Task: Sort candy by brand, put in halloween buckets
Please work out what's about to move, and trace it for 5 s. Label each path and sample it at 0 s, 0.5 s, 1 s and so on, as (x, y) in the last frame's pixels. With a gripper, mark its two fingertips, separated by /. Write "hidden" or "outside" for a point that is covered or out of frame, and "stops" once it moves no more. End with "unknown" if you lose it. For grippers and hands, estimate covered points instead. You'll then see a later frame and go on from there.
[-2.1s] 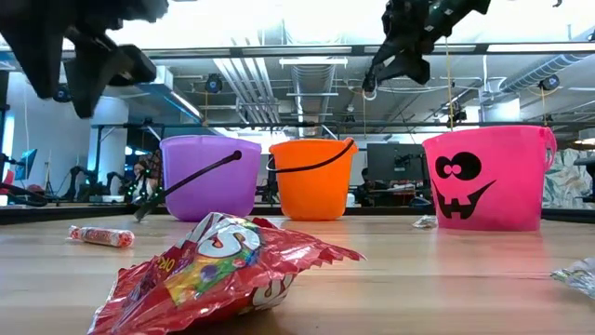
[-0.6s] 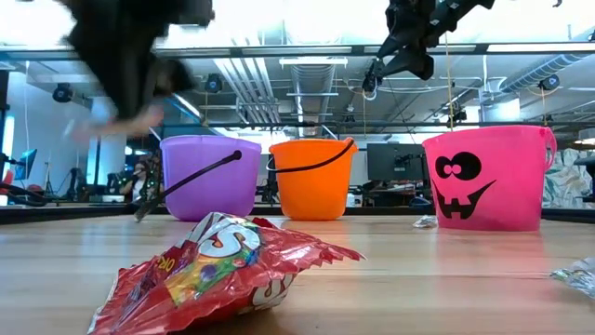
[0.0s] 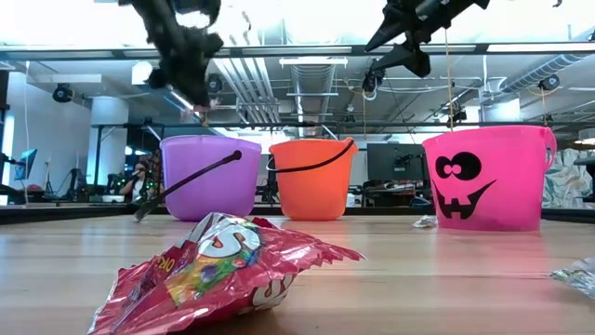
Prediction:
yellow-green candy in clear wrapper: (584, 277) (584, 277) (584, 277) (584, 277) (579, 275) (567, 271) (560, 268) (547, 266) (513, 259) (442, 206) (312, 80)
robot's left gripper: (206, 108)/(206, 108) (206, 141)/(212, 138) (220, 107)/(228, 102) (222, 71)/(229, 63) (223, 68)/(229, 60) stops
robot's right gripper: (367, 51)/(372, 67) (370, 41)/(378, 60) outside/(432, 3) outside outside/(586, 150) outside/(583, 253) (578, 181)/(534, 187) outside/(542, 232) (579, 290)/(554, 285) (471, 172)/(471, 172) (326, 83)/(326, 83)

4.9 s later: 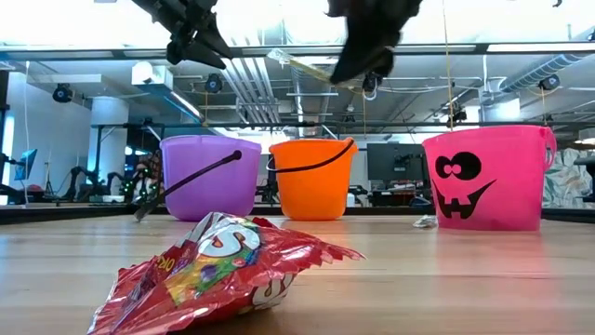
yellow-green candy in clear wrapper: (312, 70) (312, 121) hidden hidden hidden hidden hidden hidden hidden hidden hidden
red Skittles packet: (214, 274) (214, 274) (214, 274) (214, 274) (214, 274) (214, 274) (214, 273) (216, 267) (293, 60) (324, 23) (351, 19)
robot's left gripper: (225, 66)/(232, 58) (229, 61)/(236, 50) (235, 44)/(241, 29) (233, 32)/(234, 9) (205, 99)/(189, 68) (224, 221)/(201, 191) (224, 260)/(185, 236) (206, 255)/(205, 254) (283, 57)/(283, 57) (316, 16)/(316, 16) (331, 5)/(332, 4)
robot's right gripper: (337, 82)/(337, 82) (328, 132)/(328, 132) (328, 145)/(329, 146) (332, 113)/(335, 116) (350, 57)/(353, 62) (351, 56)/(356, 64) (351, 56)/(356, 64) (352, 59)/(357, 67) (378, 20)/(377, 38) outside/(348, 15) (344, 9)/(344, 12)

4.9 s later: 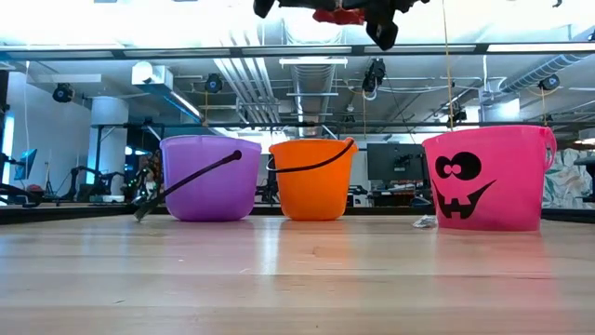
red Skittles packet: (339, 15) (398, 37) (433, 82) (452, 107) hidden hidden hidden hidden hidden hidden hidden
robot's left gripper: (331, 6)/(332, 6) (297, 29)/(302, 26) (270, 53)/(270, 51) (255, 61)/(255, 59) (255, 60)/(255, 59) (260, 22)/(260, 16) outside outside outside outside outside
robot's right gripper: (344, 9)/(343, 16) (393, 31)/(393, 32) (454, 91)/(454, 92) (449, 95)/(450, 96) (459, 109)/(462, 110) (449, 86)/(459, 97) outside outside outside outside (503, 72)/(503, 73)

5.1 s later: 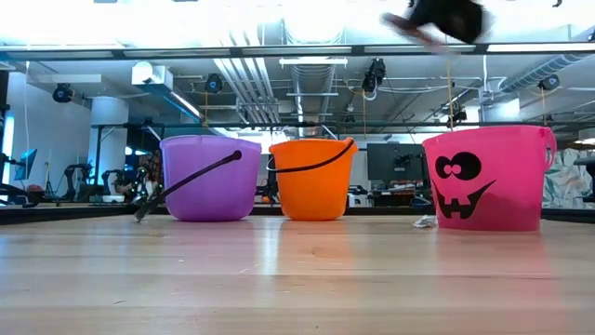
red candy in clear wrapper: (416, 33) (328, 82) hidden hidden hidden hidden hidden hidden hidden hidden hidden
robot's left gripper: outside outside outside (387, 37)/(396, 28) (528, 115)/(556, 98) (589, 158)/outside outside outside outside outside outside
robot's right gripper: (416, 35)/(416, 36) (327, 67)/(327, 67) (311, 107)/(318, 112) (361, 17)/(366, 28) (376, 10)/(381, 21) (368, 27)/(373, 36) (370, 30)/(376, 37) (376, 35)/(382, 42) (380, 38)/(385, 45) stops

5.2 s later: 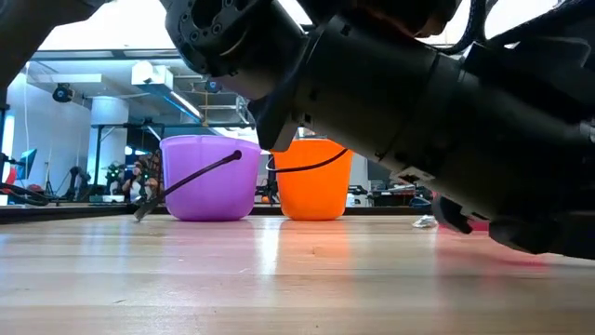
Smarties candy roll: hidden hidden hidden (507, 174) (293, 80) (218, 113) hidden hidden hidden hidden hidden
robot's left gripper: outside outside outside (459, 167)/(461, 168) (268, 53)/(269, 52) (204, 114)/(206, 114) (192, 134)/(194, 135) (192, 132)/(198, 134) (224, 70)/(229, 65) outside outside
robot's right gripper: (383, 41)/(387, 46) (384, 42)/(388, 47) (383, 41)/(387, 46) (384, 38)/(388, 43) (387, 33)/(391, 38) (375, 43)/(382, 50) (395, 55)/(403, 67) (394, 53)/(402, 64) (394, 49)/(396, 56) (405, 95)/(397, 101) (411, 179)/(391, 181)

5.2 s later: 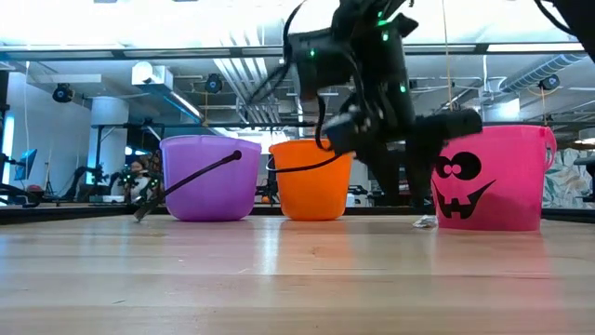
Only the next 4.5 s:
pale candy stick in clear wrapper: (428, 221) (410, 222) (393, 223) (363, 192) (300, 75) (303, 116) hidden hidden hidden hidden
pink Halloween bucket: (488, 178) (495, 177) (501, 177) (507, 177) stops
robot's right gripper: (420, 202)/(399, 201) (441, 220)/(418, 216) (450, 234)/(433, 232) (365, 197)/(365, 197) (293, 37)/(293, 38) (303, 93)/(303, 93) (305, 97)/(306, 98) (302, 68)/(307, 80) (349, 27)/(350, 36) (398, 11)/(393, 20)

